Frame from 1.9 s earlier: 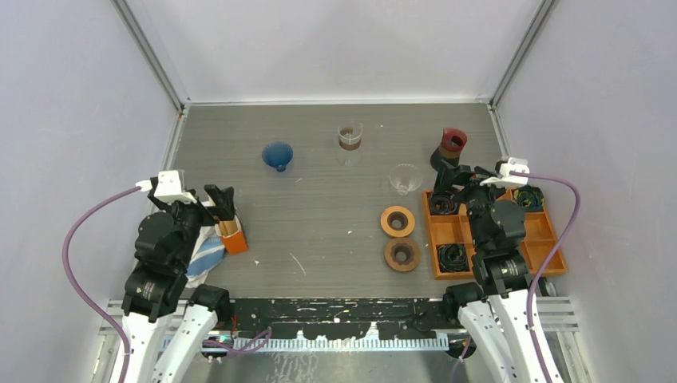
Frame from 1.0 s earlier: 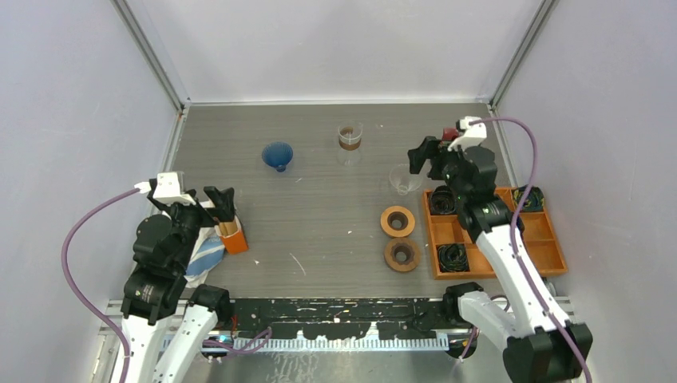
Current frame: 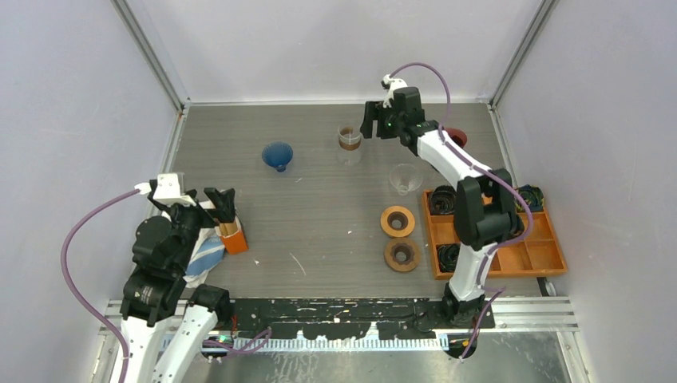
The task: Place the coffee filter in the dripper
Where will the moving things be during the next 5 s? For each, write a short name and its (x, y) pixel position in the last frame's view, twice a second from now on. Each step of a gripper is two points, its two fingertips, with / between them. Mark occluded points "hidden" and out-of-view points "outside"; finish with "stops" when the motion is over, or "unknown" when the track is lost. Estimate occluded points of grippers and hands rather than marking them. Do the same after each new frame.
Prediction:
glass carafe with brown collar: (350, 144) (350, 144) (348, 149) (339, 175) (332, 203) (329, 214) stops
robot's left gripper: (196, 189)/(232, 187) (199, 189)/(234, 187) (198, 189)/(234, 187) (198, 189)/(234, 187) (198, 189)/(234, 187) (200, 189)/(235, 188) (201, 189)/(237, 188) (209, 188)/(244, 190) stops
robot's right gripper: (360, 130)/(383, 128) (352, 130)/(365, 130) (353, 139)/(357, 138) (346, 159)/(349, 158) (334, 195)/(337, 193) (330, 201)/(335, 198) (332, 189)/(344, 181) (363, 202)/(384, 194) (376, 232)/(398, 228) (381, 246)/(399, 245) (383, 253)/(399, 252)

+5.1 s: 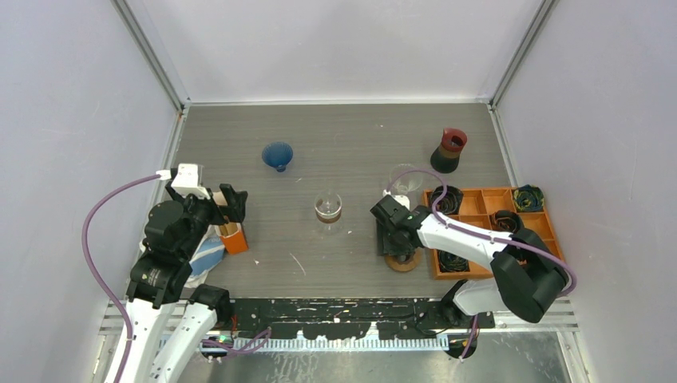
dark wooden ring holder: (402, 254) (402, 250) (393, 227) (373, 204) (343, 198) (333, 199) stops
robot's right gripper: (383, 254)/(399, 253) (384, 254)/(396, 253) (374, 225)/(386, 223) (351, 208)/(362, 203) (323, 207)/(333, 200) (316, 211)/(325, 203) (314, 211)/(323, 204) (309, 215)/(322, 204) (313, 203)/(331, 189) (319, 214)/(346, 194) (316, 215)/(341, 194)

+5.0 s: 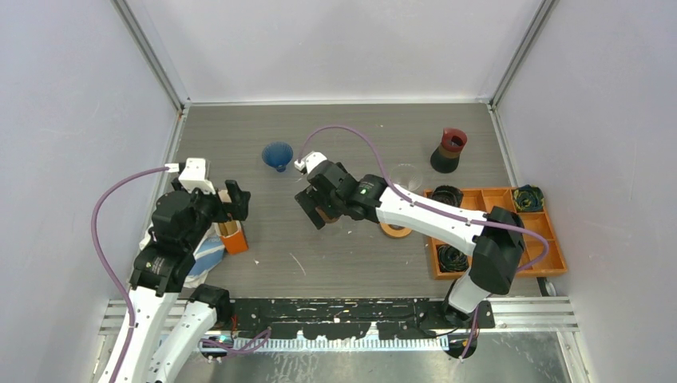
clear glass dripper: (405, 179) (405, 179) (405, 179) hidden (405, 179) (405, 179) (401, 178) (394, 172) (378, 162) (351, 170) (326, 185)
robot's left gripper: (215, 190)/(249, 191) (215, 190)/(249, 192) (215, 190)/(249, 192) (214, 190)/(248, 192) (215, 190)/(249, 192) (217, 190)/(251, 193) (218, 190)/(252, 193) (225, 189)/(257, 190) (249, 193)/(276, 190) (269, 196)/(290, 187) (278, 188)/(294, 178)
robot's right gripper: (316, 216)/(341, 195) (317, 211)/(342, 190) (317, 204)/(344, 184) (363, 179)/(394, 170) (411, 165)/(438, 171) (414, 169)/(428, 175) (414, 176)/(416, 177) (407, 175)/(409, 176) (389, 160)/(390, 160) (358, 161)/(360, 161) (337, 178)/(338, 178)

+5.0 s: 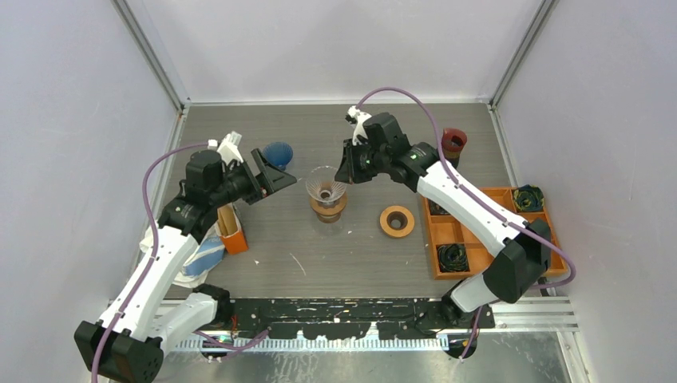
robot's left gripper: (278, 188)/(294, 179) (285, 187)/(299, 178) (300, 193)/(310, 188) (310, 192)/(313, 190) (310, 192)/(313, 191) (311, 193)/(313, 192) (312, 191)/(314, 191) (311, 193)/(315, 191) (300, 196)/(319, 192) (272, 190)/(300, 185) (235, 200)/(266, 193)
robot's right gripper: (337, 178)/(338, 177) (337, 180)/(338, 180) (336, 183)/(338, 182) (336, 183)/(337, 182) (336, 183)/(337, 183) (336, 184)/(337, 184) (336, 184)/(338, 184) (335, 182)/(337, 182) (335, 185)/(346, 182) (334, 180)/(354, 172) (360, 180)/(387, 171)

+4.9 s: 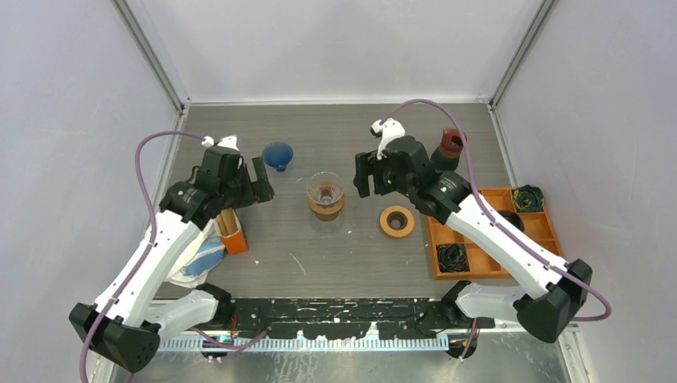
brown paper coffee filter: (226, 222) (226, 222) (226, 222) (226, 222) (226, 222) (226, 222) (226, 222) (224, 211) (230, 189) (255, 170) (276, 157)
robot's left gripper: (240, 198)/(271, 191) (221, 208)/(243, 201) (218, 216)/(231, 211) (219, 219)/(228, 216) (220, 218)/(227, 215) (222, 219)/(229, 216) (228, 220)/(229, 220) (224, 212)/(224, 212) (227, 186)/(228, 186) (255, 168)/(256, 168) (273, 157)/(273, 157)
robot's right gripper: (355, 181)/(381, 172) (377, 180)/(407, 173) (379, 180)/(413, 172) (379, 179)/(413, 172) (379, 179)/(413, 172) (379, 180)/(413, 172) (378, 180)/(412, 172) (374, 183)/(407, 173) (363, 177)/(395, 165) (322, 194)/(350, 173) (291, 188)/(318, 163)

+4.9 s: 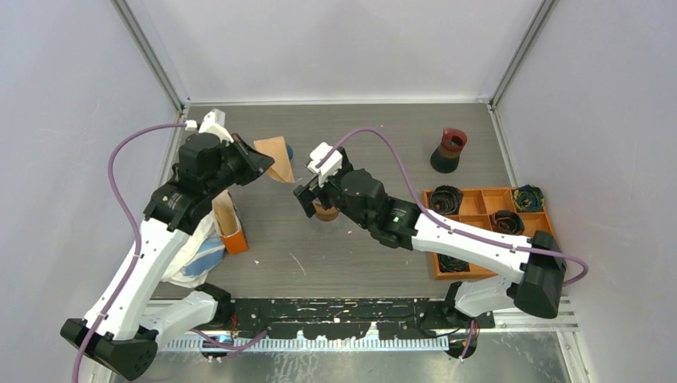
brown paper coffee filter: (275, 158) (280, 154) (284, 151) (284, 152) (283, 154) (287, 153) (290, 152) (293, 154) (296, 157) (300, 161) (305, 168)
robot's left gripper: (271, 159)/(271, 159) (279, 153)/(280, 153) (284, 154)/(285, 153) (287, 153)/(287, 152) (286, 155)/(288, 153) (269, 158)/(286, 147) (266, 160)/(284, 150) (283, 163)/(297, 155) (297, 168)/(307, 163) (297, 165)/(298, 165) (297, 173)/(297, 173)
robot's right gripper: (295, 190)/(322, 164) (285, 171)/(311, 149) (287, 163)/(308, 146) (289, 161)/(308, 144) (298, 152)/(300, 150) (301, 151)/(301, 151) (310, 151)/(310, 150) (313, 153)/(313, 152) (314, 155)/(315, 155) (320, 157)/(320, 156) (325, 164)/(329, 162)

